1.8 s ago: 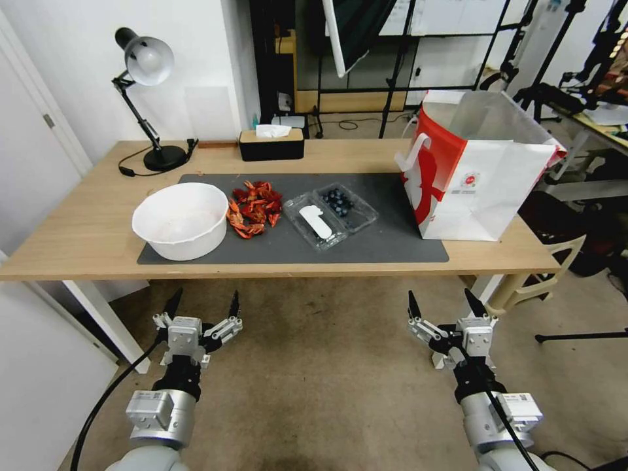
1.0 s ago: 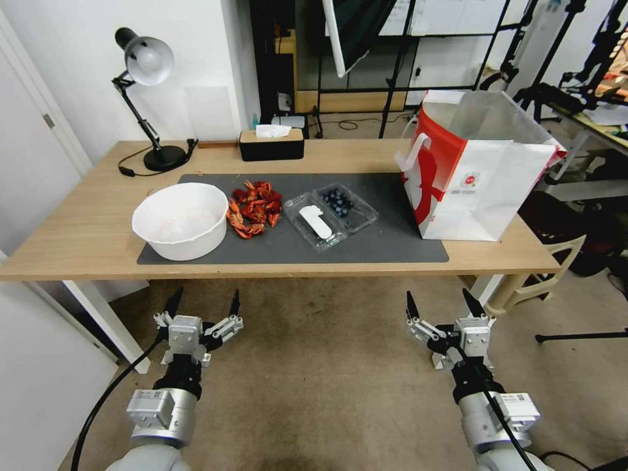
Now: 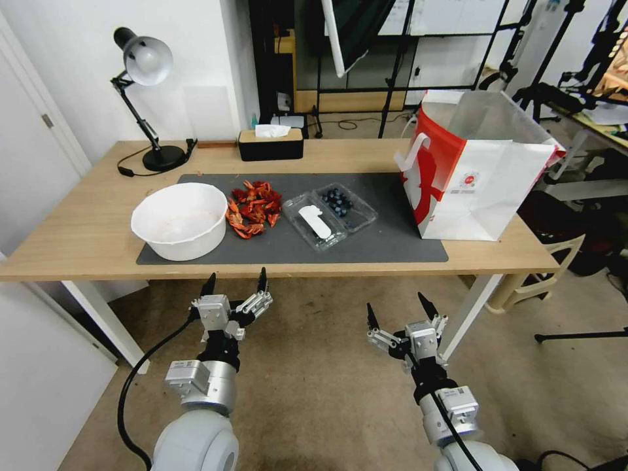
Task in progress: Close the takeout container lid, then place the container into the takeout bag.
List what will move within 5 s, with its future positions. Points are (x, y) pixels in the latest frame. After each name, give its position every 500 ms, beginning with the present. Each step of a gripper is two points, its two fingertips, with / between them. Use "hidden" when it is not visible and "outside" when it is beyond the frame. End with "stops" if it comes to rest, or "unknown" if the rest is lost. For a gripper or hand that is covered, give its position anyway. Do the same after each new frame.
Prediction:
clear plastic container of blueberries: (330, 215) (330, 215) (330, 215) (330, 215) (330, 215) (330, 215) (330, 215) (329, 214) (322, 214) (316, 214) (315, 214)
robot's left gripper: (216, 274)/(264, 269) (215, 278)/(263, 273) (214, 283)/(261, 280) (209, 287)/(256, 283) (206, 289)/(252, 285) (205, 291)/(251, 286) (203, 292)/(249, 287) (201, 293)/(246, 287) stops
robot's right gripper: (418, 295)/(369, 305) (420, 291)/(371, 300) (415, 264)/(371, 265) (379, 241)/(350, 229) (363, 239)/(335, 224) (351, 236)/(323, 222) (344, 235)/(315, 223) (336, 231)/(308, 220) (322, 229)/(294, 220) (303, 240)/(272, 233) (314, 238)/(281, 234)

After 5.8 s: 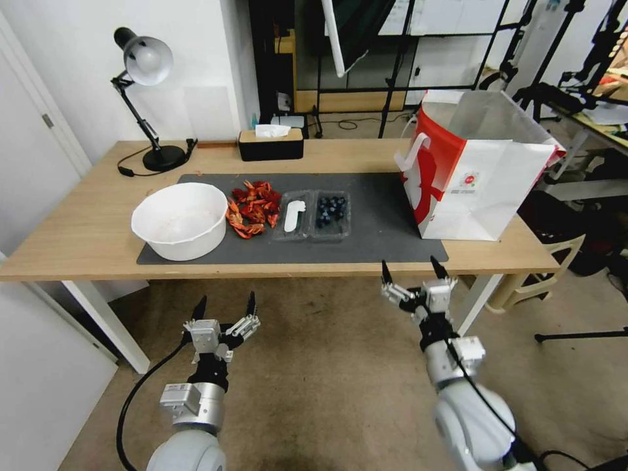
robot's left gripper: (208, 297)/(253, 292) (216, 300)/(258, 292) (263, 273)/(281, 246) (294, 256)/(309, 227) (299, 244)/(317, 217) (296, 246)/(313, 218) (300, 244)/(317, 215) (300, 240)/(316, 212) (299, 238)/(314, 210) (301, 234)/(315, 205) (303, 227)/(318, 200)
robot's right gripper: (429, 261)/(382, 266) (424, 277)/(378, 282) (413, 277)/(368, 283) (413, 280)/(367, 286) (418, 284)/(373, 290) stops

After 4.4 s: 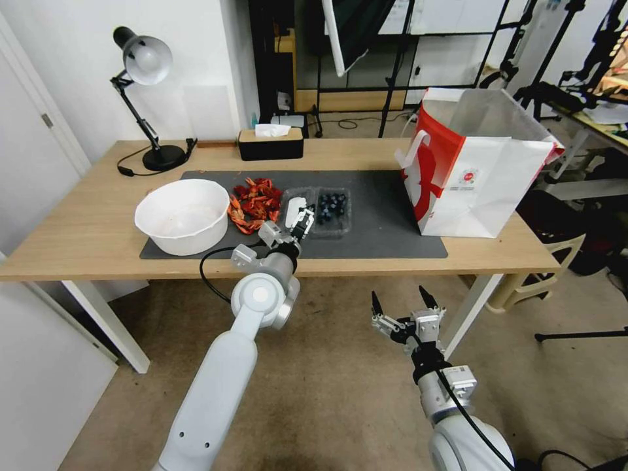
clear plastic container of blueberries: (314, 212) (316, 208) (318, 202) (328, 203) (337, 203) (338, 204) stops
robot's left gripper: (301, 235)/(314, 205) (302, 228)/(317, 200) (305, 214)/(334, 200) (312, 203)/(346, 198) (335, 197)/(367, 189) (358, 206)/(382, 192) (357, 217)/(367, 211) (356, 220)/(357, 220) (353, 220)/(354, 220) stops
robot's right gripper: (418, 288)/(373, 293) (419, 288)/(373, 294) (419, 289)/(374, 294) (422, 289)/(376, 295) (422, 289)/(376, 295) (423, 290)/(377, 295) (422, 284)/(376, 289) (449, 247)/(407, 243) (421, 216)/(392, 201) (392, 206)/(364, 191) (373, 207)/(344, 194)

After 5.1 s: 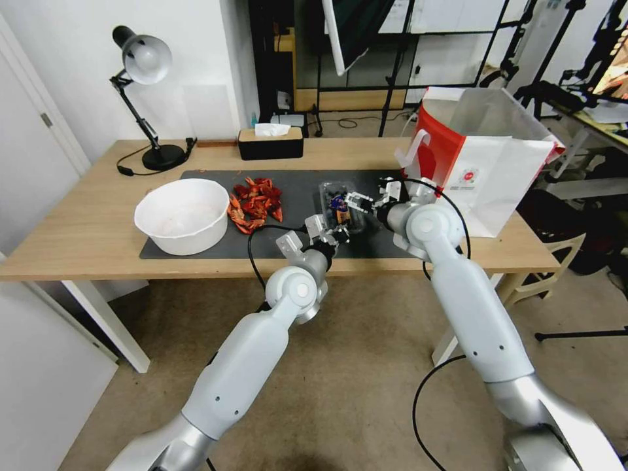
clear plastic container of blueberries: (341, 208) (340, 208) (338, 209) (341, 210) (345, 205) (364, 169) (435, 73) (501, 73) hidden hidden hidden
robot's left gripper: (349, 221)/(349, 221) (348, 221)/(348, 221) (347, 220)/(347, 220) (345, 219)/(346, 219) (321, 208)/(321, 208) (267, 239)/(280, 241) (218, 272)/(256, 273) (213, 284)/(255, 285) (210, 278)/(253, 279) stops
robot's right gripper: (372, 208)/(343, 195) (361, 215)/(334, 204) (355, 216)/(340, 209) (347, 214)/(345, 214) (349, 207)/(349, 207) (370, 172)/(369, 172) (453, 58)/(452, 58) (524, 72)/(524, 72) (517, 114)/(498, 109) (513, 77)/(468, 71) (445, 166)/(399, 177)

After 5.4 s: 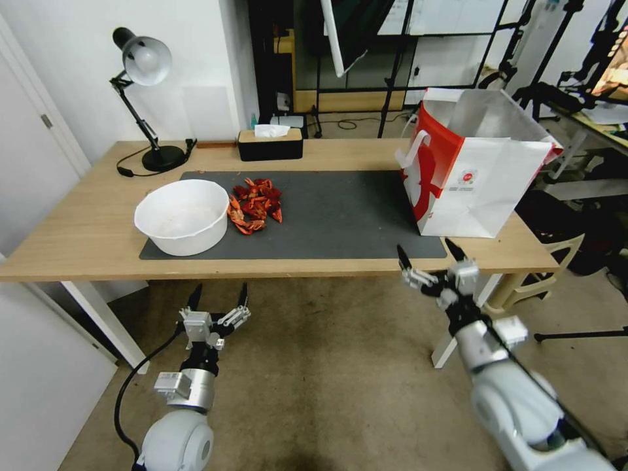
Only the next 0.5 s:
robot's right gripper: (446, 244)/(400, 251) (452, 271)/(406, 273)

